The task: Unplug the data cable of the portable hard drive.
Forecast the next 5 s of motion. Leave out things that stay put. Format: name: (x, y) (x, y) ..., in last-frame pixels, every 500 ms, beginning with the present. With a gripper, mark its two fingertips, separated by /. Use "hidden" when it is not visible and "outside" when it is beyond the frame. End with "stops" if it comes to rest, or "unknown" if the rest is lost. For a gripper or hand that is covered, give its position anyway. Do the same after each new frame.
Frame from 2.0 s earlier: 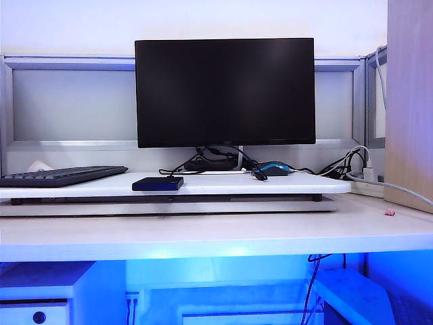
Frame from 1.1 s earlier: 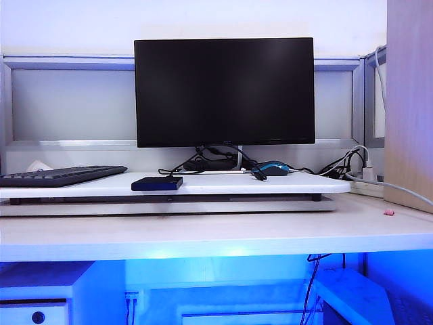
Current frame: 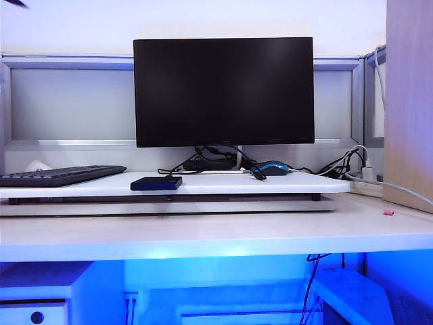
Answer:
black portable hard drive: (157, 183) (157, 183) (157, 183) (157, 183) (157, 183) (157, 183) (161, 175) (175, 161) (185, 137) (192, 124) (193, 124)
black USB data cable: (221, 156) (221, 156) (221, 156) (221, 156) (221, 156) (221, 156) (225, 152) (245, 145) (258, 138) (253, 141) (254, 143)
robot's left gripper: outside/(16, 0) (85, 139)/(100, 81) (127, 175)/(137, 126) (125, 204)/(142, 157) (145, 199)/(159, 156) (147, 199)/(158, 169) (154, 180)/(156, 175) (165, 165)/(166, 160) (174, 143)/(174, 138) (178, 131)/(178, 126) (181, 132)/(181, 126)
robot's right gripper: outside (337, 29)/(376, 50) (304, 70)/(340, 86) (289, 60)/(323, 76) (278, 82)/(311, 96) (277, 82)/(310, 95) (257, 75)/(287, 91) (228, 80)/(254, 98) (204, 92)/(229, 112) (200, 100)/(222, 118) (209, 101)/(212, 104)

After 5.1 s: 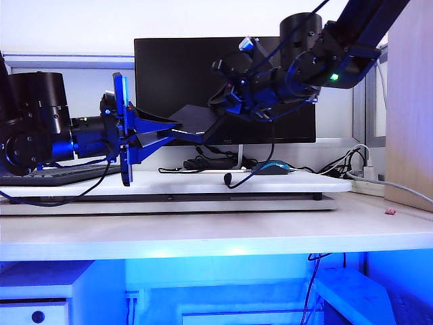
black portable hard drive: (193, 124) (199, 127) (193, 137) (182, 141) (155, 164) (148, 169) (145, 174) (148, 175) (154, 175) (155, 175) (149, 177)
black USB data cable: (254, 144) (263, 143) (301, 119) (303, 128) (303, 149) (305, 159) (307, 169) (309, 174) stops
robot's left gripper: (181, 132)/(181, 126) (185, 136)/(186, 131) (188, 144)/(188, 138) (173, 147)/(174, 142) (148, 166)/(150, 161) (142, 165)/(148, 155) (139, 177)/(157, 141) (146, 180)/(163, 144) (156, 184)/(169, 144) (156, 165)/(163, 125) (157, 165)/(164, 125)
robot's right gripper: (209, 101)/(212, 103) (228, 107)/(230, 108) (258, 72)/(260, 73) (284, 80)/(286, 81) (276, 117)/(278, 118) (269, 121)/(285, 128) (268, 136)/(287, 146) (260, 143)/(285, 160) (255, 144)/(282, 169) (251, 130)/(275, 158) (250, 133)/(274, 163)

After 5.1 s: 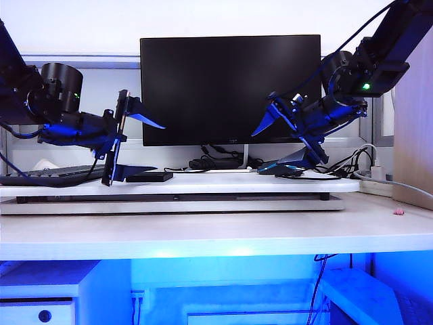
robot's left gripper: (157, 167)/(165, 127) (151, 137)/(167, 105) (129, 113)/(155, 104) (116, 53)/(140, 44) outside outside outside outside outside outside outside
robot's right gripper: (250, 133)/(274, 163) (252, 115)/(276, 139) (268, 107)/(298, 121) (288, 36)/(322, 43) outside outside outside outside outside outside outside

